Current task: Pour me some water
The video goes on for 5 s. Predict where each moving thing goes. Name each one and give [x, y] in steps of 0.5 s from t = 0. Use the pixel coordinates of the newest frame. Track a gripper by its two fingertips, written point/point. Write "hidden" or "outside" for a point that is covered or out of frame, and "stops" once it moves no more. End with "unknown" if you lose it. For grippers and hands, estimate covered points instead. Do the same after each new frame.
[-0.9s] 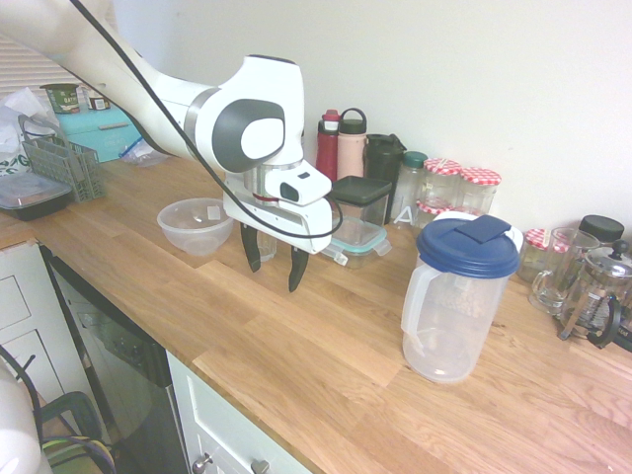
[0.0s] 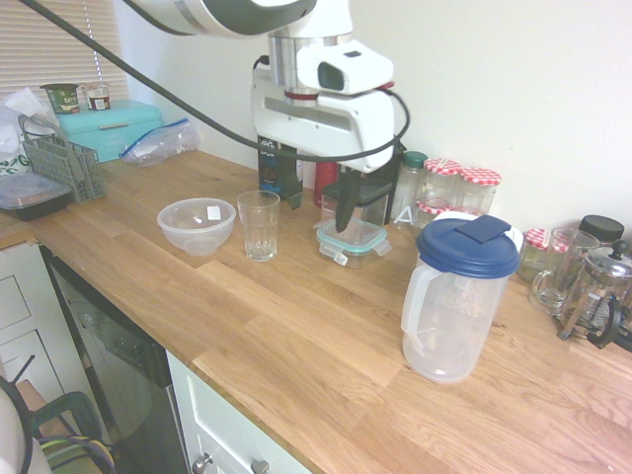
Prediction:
clear plastic pitcher with blue lid: [458, 298] [458, 298] [458, 298] [458, 298] [457, 290] [456, 276] [410, 245] [324, 200] [294, 193] [292, 206] [291, 209]
gripper: [344, 220]/[302, 200] [423, 251]/[368, 221] [439, 292]/[388, 262] [436, 296]/[393, 270] [430, 289]/[406, 275] [427, 279]/[422, 276] [409, 176]/[401, 175] [312, 133]/[305, 133] [301, 170]/[295, 171] [293, 163]/[288, 165] [290, 161]/[285, 163]

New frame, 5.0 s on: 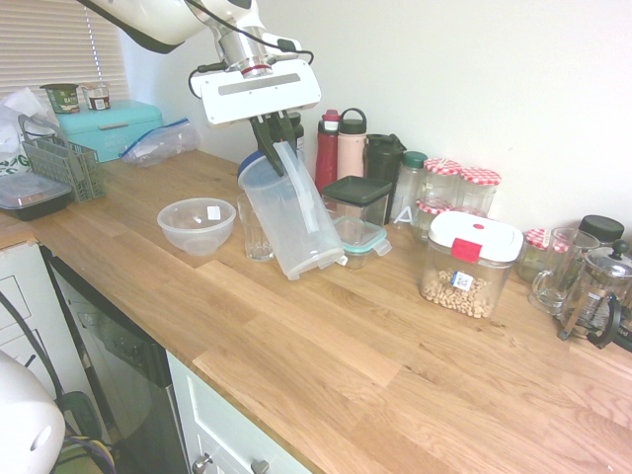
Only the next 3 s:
clear plastic pitcher with blue lid: [291, 209] [289, 181] [317, 151] [381, 239] [421, 282] [427, 282] [433, 281]
gripper: [290, 161]/[285, 163] [296, 157]/[291, 158] [322, 103]/[315, 103] [377, 200]/[370, 198] [411, 270]/[405, 266] [411, 268]/[406, 265] [407, 273]/[402, 271]

